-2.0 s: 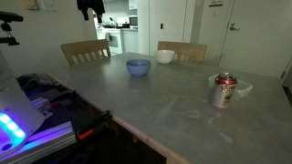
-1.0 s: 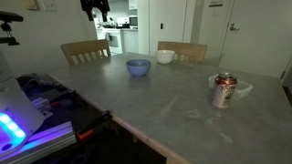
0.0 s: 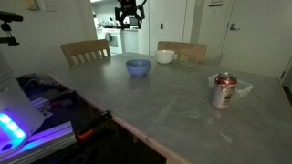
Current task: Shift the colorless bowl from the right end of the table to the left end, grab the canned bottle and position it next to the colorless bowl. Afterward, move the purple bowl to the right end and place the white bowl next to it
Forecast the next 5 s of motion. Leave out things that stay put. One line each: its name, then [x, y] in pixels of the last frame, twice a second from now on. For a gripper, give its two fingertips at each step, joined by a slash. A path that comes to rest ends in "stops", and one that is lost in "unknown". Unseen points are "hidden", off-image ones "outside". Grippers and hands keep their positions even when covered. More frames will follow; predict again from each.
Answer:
clear plastic container: [230, 87] [230, 87] [230, 87] [230, 87] [230, 87] [230, 87] [230, 87] [230, 87] [233, 88] [236, 90] [236, 90]
gripper: [139, 29]/[124, 30] [147, 30]/[131, 32] [167, 32]/[151, 36] [168, 34]/[152, 37] [181, 38]/[165, 42] [202, 48]/[185, 50] [221, 59]/[203, 58] [221, 74]/[204, 70] [214, 81]/[200, 74] [216, 73]/[201, 66] [223, 69]/[205, 64]

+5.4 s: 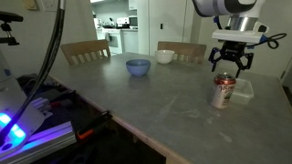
clear plastic container: [236, 90] [236, 90] [235, 88] [233, 85] [227, 74] [214, 51] [196, 37] [178, 33] [173, 32] [164, 31] [149, 28]
gripper: [236, 77]/[214, 72] [235, 88]/[213, 82] [230, 88]/[218, 84] [223, 84]/[221, 84] [219, 72]/[217, 72] [206, 48]/[205, 48] [188, 36]/[187, 37] [171, 33]/[169, 33] [166, 32]/[165, 32] [158, 32]/[156, 32] [142, 29]/[141, 30]

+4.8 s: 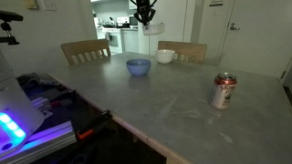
clear plastic container: [154, 29] [140, 30] [121, 37] [111, 44] [106, 50] [101, 56] [100, 59] stops
gripper: [147, 30]/[146, 30] [135, 30]/[135, 31] [116, 38]/[115, 38] [105, 43]/[105, 43] [98, 48]/[98, 48] [97, 54]/[96, 54] [99, 57]/[98, 57] [101, 57]/[98, 56] [105, 51]/[98, 49] [112, 43]/[103, 43] [122, 40]/[112, 40]

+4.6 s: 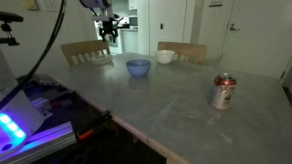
gripper: [114, 42]/[105, 42] [124, 40]/[114, 40] [135, 41]/[125, 42] [145, 46]/[134, 47] [155, 52]/[143, 52] [155, 52]/[143, 52] [166, 54]/[152, 56] [186, 56]/[171, 56] [200, 59]/[182, 58] [217, 60]/[197, 58] [232, 66]/[208, 63]

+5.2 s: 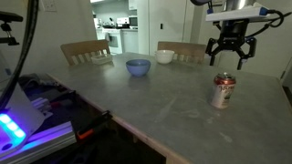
red and white drink can: [223, 91] [223, 91] [223, 91] [224, 90] [220, 84] [214, 75] [207, 67] [193, 57] [179, 48] [165, 42] [151, 40]
gripper: [238, 69]/[213, 66] [240, 80]/[214, 75] [242, 83]/[215, 77] [238, 84]/[217, 79] [237, 81]/[217, 77] [231, 72]/[213, 70] [216, 60]/[201, 59] [197, 48]/[185, 48] [182, 40]/[172, 41] [169, 34]/[159, 36] [155, 33]/[146, 35]

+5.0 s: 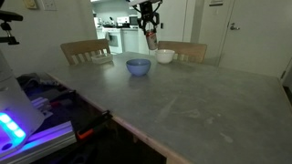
red and white drink can: [151, 40] [137, 44] [125, 48] [115, 52] [107, 50] [106, 50] [108, 52] [116, 52] [117, 54] stops
gripper: [155, 33]/[146, 35] [140, 37]/[131, 39] [128, 41]/[120, 43] [120, 46]/[111, 47] [112, 43]/[102, 43] [111, 43]/[102, 42] [113, 47]/[104, 47] [120, 46]/[112, 47] [120, 49]/[112, 50] [119, 49]/[111, 51] [121, 48]/[110, 52]

